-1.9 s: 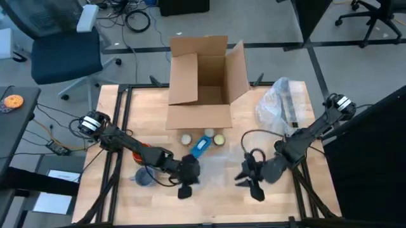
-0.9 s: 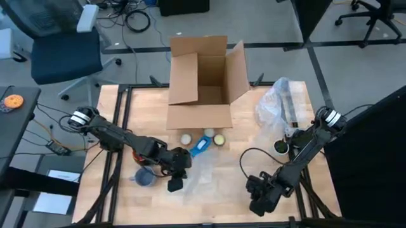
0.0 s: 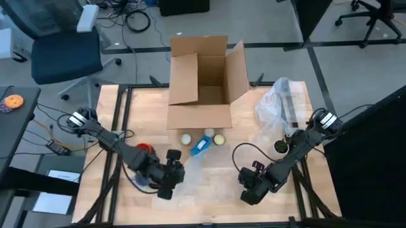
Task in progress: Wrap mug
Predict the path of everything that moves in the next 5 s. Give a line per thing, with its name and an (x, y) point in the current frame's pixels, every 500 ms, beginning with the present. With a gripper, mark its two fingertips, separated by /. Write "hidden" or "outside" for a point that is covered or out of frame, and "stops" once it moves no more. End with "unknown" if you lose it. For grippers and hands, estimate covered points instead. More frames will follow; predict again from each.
left gripper: (178, 171)/(176, 170) (187, 185)/(185, 183) (193, 186)/(187, 183) (197, 186)/(189, 179) (196, 180)/(188, 173) (194, 173)/(187, 166) (193, 166)/(187, 159) (190, 161)/(183, 155) (180, 151)/(176, 146) (185, 149)/(183, 147) (185, 150)/(183, 147)
right gripper: (242, 179)/(244, 175) (242, 179)/(244, 175) (241, 179)/(243, 175) (241, 179)/(243, 175) (241, 179)/(243, 176) (242, 179)/(244, 176) (242, 180)/(244, 177) (244, 177)/(245, 174) (237, 170)/(238, 167) (232, 175)/(232, 173) (230, 176)/(231, 174)

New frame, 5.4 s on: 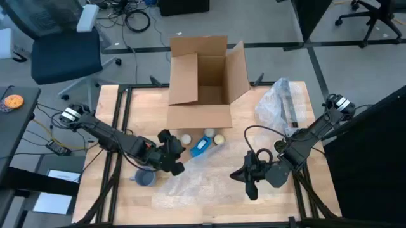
dark mug with red interior: (145, 154) (145, 154) (145, 154) (145, 154) (145, 154) (145, 154) (145, 154) (144, 153) (143, 152) (143, 151) (153, 153)
left gripper: (185, 150)/(184, 148) (193, 151)/(192, 149) (201, 151)/(200, 149) (203, 151)/(202, 148) (202, 152)/(201, 149) (188, 160)/(186, 156) (164, 167)/(158, 161) (156, 161)/(147, 155) (151, 158)/(144, 152) (145, 155)/(141, 149) (151, 156)/(149, 151)
right gripper: (230, 177)/(230, 175) (225, 172)/(225, 170) (224, 171)/(224, 169) (221, 168)/(221, 166) (219, 162)/(219, 160) (214, 166)/(214, 164) (211, 180)/(211, 178) (211, 183)/(211, 180) (211, 184)/(211, 179) (211, 184)/(211, 179) (216, 184)/(216, 178)

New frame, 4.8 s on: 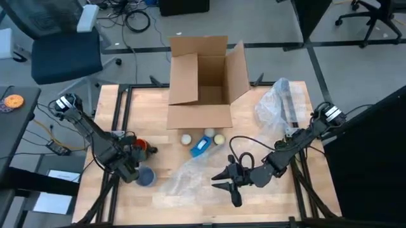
dark mug with red interior: (142, 150) (169, 158) (196, 167) (216, 173) stops
left gripper: (142, 153)/(139, 148) (165, 161)/(164, 157) (188, 170)/(188, 166) (207, 177)/(208, 172) (205, 173)/(207, 169) (205, 174)/(207, 168) (201, 175)/(205, 165) (193, 172)/(188, 163) (188, 172)/(180, 165) (195, 169)/(187, 162) (204, 165)/(198, 158)
right gripper: (211, 185)/(211, 179) (224, 184)/(223, 176) (237, 182)/(236, 174) (247, 181)/(245, 173) (245, 183)/(243, 174) (244, 182)/(243, 173) (249, 174)/(248, 164) (246, 158)/(244, 148) (246, 149)/(243, 140) (242, 149)/(240, 142) (237, 151)/(236, 146)

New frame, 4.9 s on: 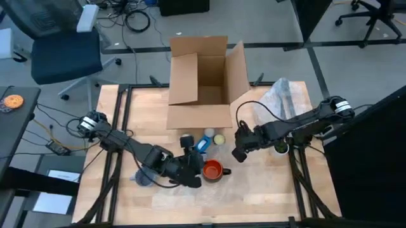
clear bubble wrap sheet: (219, 174) (217, 176) (216, 177) (214, 179) (213, 180) (213, 182) (211, 182) (209, 181) (207, 181) (206, 182) (204, 186)
left gripper: (203, 165)/(196, 158) (209, 164)/(204, 158) (216, 162)/(212, 158) (221, 161)/(218, 158) (221, 160)/(218, 158) (221, 161)/(218, 158) (220, 161)/(217, 159) (218, 160)/(216, 158) (217, 159)/(214, 157) (213, 164)/(211, 162) (210, 169)/(207, 167)
right gripper: (237, 151)/(237, 146) (235, 154)/(235, 150) (233, 157)/(233, 153) (232, 161)/(233, 157) (246, 177)/(246, 173) (267, 178)/(267, 172) (272, 173)/(271, 167) (264, 175)/(263, 169) (256, 176)/(255, 172) (248, 177)/(248, 173) (241, 176)/(241, 174)

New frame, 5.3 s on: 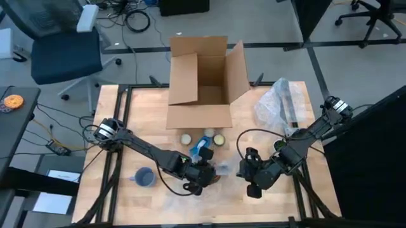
clear bubble wrap sheet: (202, 188) (202, 189) (199, 191) (198, 191) (197, 191) (196, 191) (194, 190) stops
dark mug with red interior: (211, 172) (211, 172) (209, 175) (207, 176) (206, 176) (205, 177) stops
left gripper: (208, 173)/(206, 171) (207, 174)/(204, 172) (203, 181)/(200, 179) (202, 182)/(200, 180) (201, 184)/(199, 182) (200, 185)/(197, 183) (198, 186)/(196, 184) (198, 186)/(195, 184) (197, 186)/(192, 184) (197, 188)/(189, 184) (200, 186)/(192, 182)
right gripper: (237, 175)/(237, 174) (235, 174)/(235, 172) (233, 174)/(234, 172) (230, 177)/(231, 175) (227, 180)/(227, 178) (218, 180)/(218, 178) (206, 178)/(206, 175) (202, 177)/(202, 174) (203, 178)/(203, 175) stops

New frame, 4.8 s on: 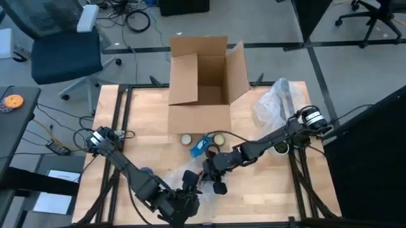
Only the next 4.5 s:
dark mug with red interior: (202, 177) (203, 177) (204, 177) (204, 177) (204, 177) (205, 177) (205, 177) (209, 176) stops
left gripper: (198, 189)/(189, 184) (204, 183)/(196, 179) (204, 183)/(196, 179) (204, 182)/(197, 179) (204, 181)/(197, 177) (202, 179)/(195, 175) (200, 177)/(193, 173) (206, 175)/(201, 172) (208, 175)/(205, 172) (209, 175)/(205, 172)
right gripper: (200, 181)/(200, 176) (203, 181)/(202, 175) (209, 181)/(207, 175) (216, 181)/(213, 174) (210, 182)/(207, 175) (209, 182)/(207, 175) (209, 181)/(207, 175) (215, 180)/(213, 174) (218, 178)/(215, 173) (219, 178)/(216, 172)

